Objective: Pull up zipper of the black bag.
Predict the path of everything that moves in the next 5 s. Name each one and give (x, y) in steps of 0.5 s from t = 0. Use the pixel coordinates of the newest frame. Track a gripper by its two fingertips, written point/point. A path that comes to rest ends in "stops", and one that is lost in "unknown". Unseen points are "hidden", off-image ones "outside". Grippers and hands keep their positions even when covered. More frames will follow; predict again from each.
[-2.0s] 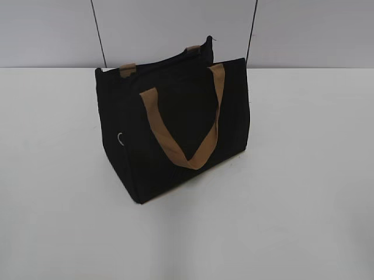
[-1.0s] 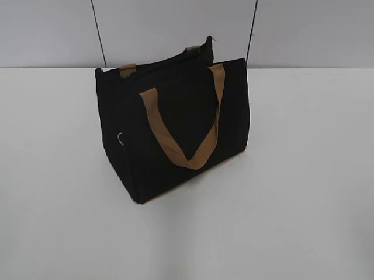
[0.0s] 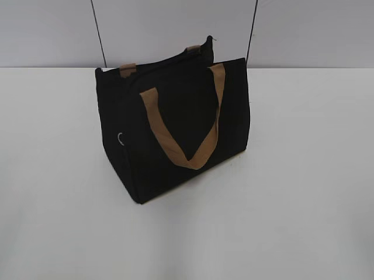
metal zipper pull with ring: (121, 138) (121, 138) (121, 138) (121, 138) (121, 138) (121, 138) (121, 137) (118, 134) (113, 127) (100, 95) (109, 75)
robot's left gripper: outside outside outside (23, 114)/(48, 116) (73, 160)/(93, 168) (106, 152)/(122, 162) (118, 147)/(130, 155) (123, 150)/(125, 151) (119, 148)/(119, 148) (96, 110)/(97, 110) (82, 74)/(82, 74)

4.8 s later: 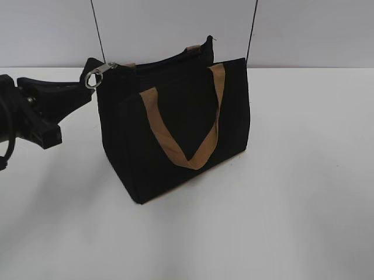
metal zipper pull with ring: (99, 75) (125, 76) (123, 67) (121, 63) (121, 63) (120, 63) (117, 65) (114, 68) (113, 69) (126, 68) (143, 65)
robot's left gripper: (85, 90)/(85, 90) (82, 54)/(82, 54) (77, 32)/(78, 33) (77, 33)/(77, 33) (77, 33)/(77, 33) (77, 33)/(77, 33) (77, 33)/(77, 33) (75, 35)/(76, 35) (74, 36)/(75, 36) stops
robot's right gripper: outside (344, 78)/(362, 60) (262, 54)/(279, 35) (174, 64)/(191, 45) (133, 77)/(148, 59) (121, 76)/(136, 57) (116, 84)/(129, 66) (113, 88)/(123, 76) (117, 82)/(119, 81) (130, 85)/(130, 85) (157, 74)/(157, 74)

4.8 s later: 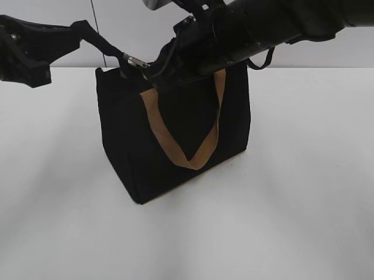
metal zipper pull with ring: (140, 66) (148, 63) (157, 61) (177, 56) (205, 48) (218, 48) (215, 54) (213, 59) stops
robot's left gripper: (74, 37)/(74, 37) (55, 29)/(56, 30) (54, 31)/(54, 31) (52, 32)/(52, 33) (51, 32)/(51, 32) (53, 34)/(53, 34) (61, 45)/(65, 47) (45, 55)/(66, 67) (41, 61)/(68, 75) (69, 93)/(90, 106) (14, 78)/(44, 87)
robot's right gripper: (153, 76)/(153, 76) (157, 74)/(157, 74) (175, 66)/(175, 66) (193, 62)/(193, 62) (225, 48)/(225, 48) (230, 49)/(230, 49) (220, 59)/(234, 55) (228, 39)/(245, 32) (229, 36)/(247, 29) (229, 37)/(247, 30) (229, 49)/(245, 42)

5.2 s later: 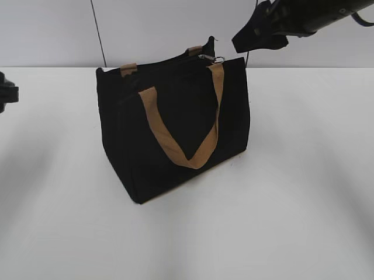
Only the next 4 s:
robot's left gripper: outside/(12, 96) outside/(7, 135) outside outside outside outside stops
robot's right gripper: (240, 46)/(257, 36) (287, 75)/(307, 65) (341, 112)/(366, 104) outside outside stops

